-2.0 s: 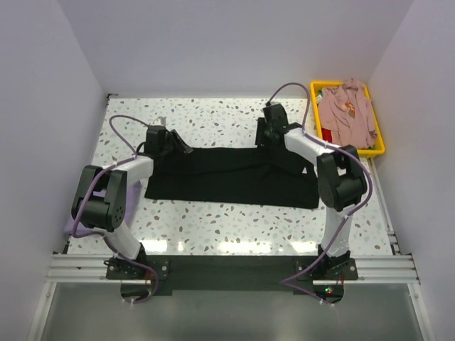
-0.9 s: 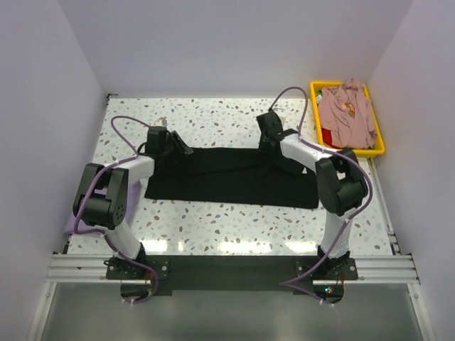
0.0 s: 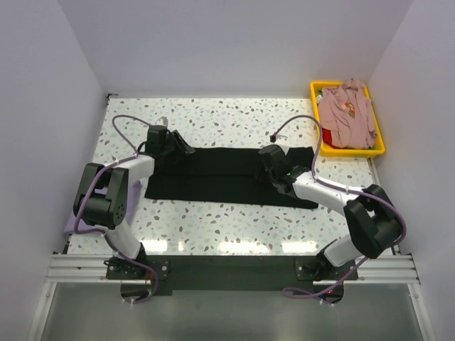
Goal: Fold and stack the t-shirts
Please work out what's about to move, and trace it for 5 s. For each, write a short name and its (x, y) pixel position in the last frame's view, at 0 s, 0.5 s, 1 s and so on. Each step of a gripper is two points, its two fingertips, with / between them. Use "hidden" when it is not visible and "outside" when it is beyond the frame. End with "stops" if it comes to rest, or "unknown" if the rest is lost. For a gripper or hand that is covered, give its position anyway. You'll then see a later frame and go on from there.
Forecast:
robot's left gripper: (186, 154)/(194, 150) (221, 151)/(229, 149) (252, 161)/(262, 162) (260, 166)/(265, 167) (266, 168)/(266, 169) (264, 182)/(265, 183) (260, 187)/(261, 188) (255, 189)/(256, 189) (253, 186)/(254, 187) (251, 181)/(253, 182) (255, 171)/(261, 174)
robot's right gripper: (256, 170)/(264, 171) (279, 134)/(289, 137) (273, 143)/(283, 145) (277, 141)/(287, 143) (281, 144)/(292, 147) (283, 150)/(293, 153) (284, 160)/(294, 163) (284, 170)/(293, 173) (287, 176)/(287, 176) (287, 184)/(288, 184) (285, 177)/(291, 179)

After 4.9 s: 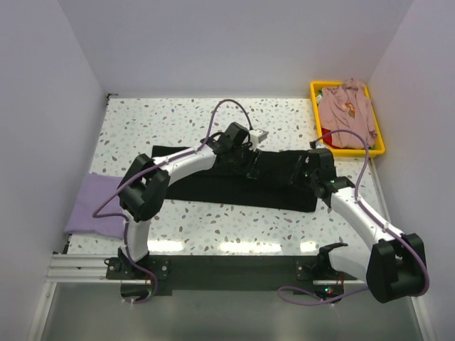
black t-shirt: (234, 178) (234, 178) (234, 178) (233, 176) (230, 167) (236, 178) (238, 182) (237, 181) (239, 180) (246, 172) (250, 167)
robot's left gripper: (252, 174)/(258, 177) (259, 179)/(265, 182) (255, 186)/(260, 189) (233, 163)/(239, 165) (210, 179)/(214, 180) (236, 194)/(240, 194) (246, 182)/(255, 182) (216, 197)/(217, 197) (209, 205)/(209, 205) (229, 198)/(229, 198) (225, 195)/(230, 194)
robot's right gripper: (287, 179)/(292, 181) (281, 188)/(286, 190) (283, 184)/(288, 186) (280, 171)/(285, 173) (272, 146)/(278, 147) (258, 126)/(265, 127) (241, 127)/(258, 125) (253, 127)/(268, 129) (251, 136)/(265, 137) (245, 124)/(263, 121) (254, 111)/(274, 110)

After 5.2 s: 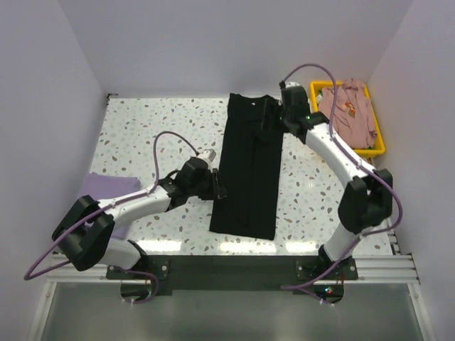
black t-shirt: (250, 167) (250, 167) (250, 167) (250, 169) (250, 171) (250, 169) (251, 157) (251, 149) (252, 146) stops
robot's left gripper: (223, 194)/(226, 194) (206, 218)/(215, 219) (207, 222)/(215, 222) (212, 224)/(215, 225) (213, 228)/(213, 228) (213, 231)/(213, 231) (227, 193)/(227, 193) (231, 166)/(231, 166) (231, 146)/(231, 146) (224, 143)/(228, 142) (222, 140)/(226, 139)
robot's right gripper: (262, 125)/(279, 126) (268, 206)/(282, 207) (269, 224)/(281, 226) (267, 234)/(276, 235) (274, 238)/(275, 238) (276, 238)/(276, 239) (268, 191)/(268, 191) (270, 166)/(271, 166) (275, 155)/(276, 155) (277, 151)/(278, 152) (273, 139)/(283, 144)

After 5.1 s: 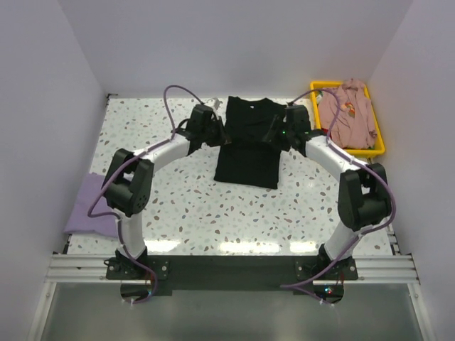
black t-shirt: (251, 143) (251, 143) (251, 143) (251, 143) (251, 143) (251, 142) (247, 149) (240, 164) (238, 176) stops
robot's left gripper: (229, 140)/(230, 140) (233, 142)/(233, 142) (226, 138)/(227, 138) (224, 134)/(226, 133) (223, 141)/(226, 140) (229, 170)/(229, 170) (221, 184)/(221, 184) (212, 209)/(212, 209) (209, 209)/(210, 209) (214, 204)/(215, 204) (211, 212)/(211, 212)
robot's right gripper: (264, 140)/(274, 144) (261, 149)/(268, 151) (268, 142)/(275, 144) (270, 140)/(278, 142) (249, 141)/(257, 142) (249, 144)/(258, 144) (242, 155)/(251, 155) (232, 177)/(241, 176) (242, 188)/(253, 187) (260, 221)/(268, 221) (263, 226)/(270, 226)

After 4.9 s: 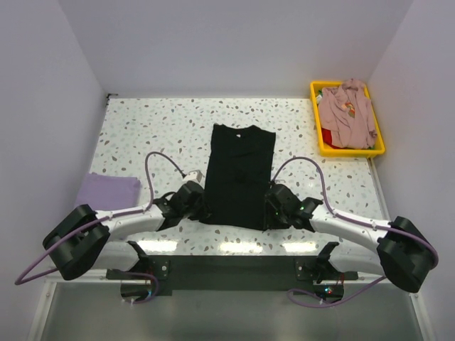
black t-shirt: (238, 178) (239, 180) (239, 180) (239, 180) (239, 180) (239, 180) (241, 182) (243, 177) (242, 170) (242, 156) (242, 155)
robot's left gripper: (210, 212)/(211, 212) (210, 216)/(211, 216) (197, 217)/(207, 215) (199, 224)/(207, 222) (203, 223)/(208, 222) (207, 225)/(207, 225) (208, 218)/(208, 218) (215, 199)/(215, 199) (214, 164)/(214, 164) (211, 127)/(218, 121) (207, 125)/(214, 120)
robot's right gripper: (262, 225)/(271, 225) (267, 226)/(275, 226) (264, 227)/(271, 229) (263, 231)/(270, 233) (262, 228)/(269, 231) (269, 225)/(269, 225) (272, 225)/(272, 225) (271, 197)/(271, 197) (276, 162)/(276, 162) (271, 125)/(275, 127) (269, 132)/(276, 137)

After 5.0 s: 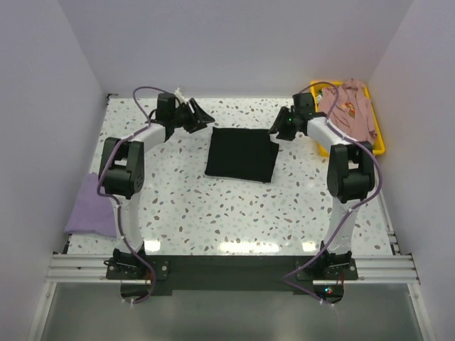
black t-shirt: (242, 155) (242, 155) (242, 154) (233, 169) (230, 173) (230, 173) (231, 171) (232, 172) (234, 176) stops
robot's left gripper: (207, 125)/(214, 120) (210, 134)/(218, 129) (214, 137)/(221, 134) (205, 151)/(209, 147) (202, 147)/(207, 144) (203, 149)/(205, 148) (206, 147)/(207, 147) (216, 139)/(216, 139) (218, 148)/(224, 145) (211, 142)/(221, 139) (222, 141)/(232, 140)
robot's right gripper: (269, 132)/(276, 137) (264, 132)/(272, 136) (257, 129)/(265, 133) (242, 141)/(249, 143) (244, 146)/(252, 150) (251, 148)/(253, 149) (256, 143)/(257, 143) (265, 154)/(266, 154) (269, 163)/(276, 165) (279, 173)/(285, 176) (271, 191)/(277, 195)

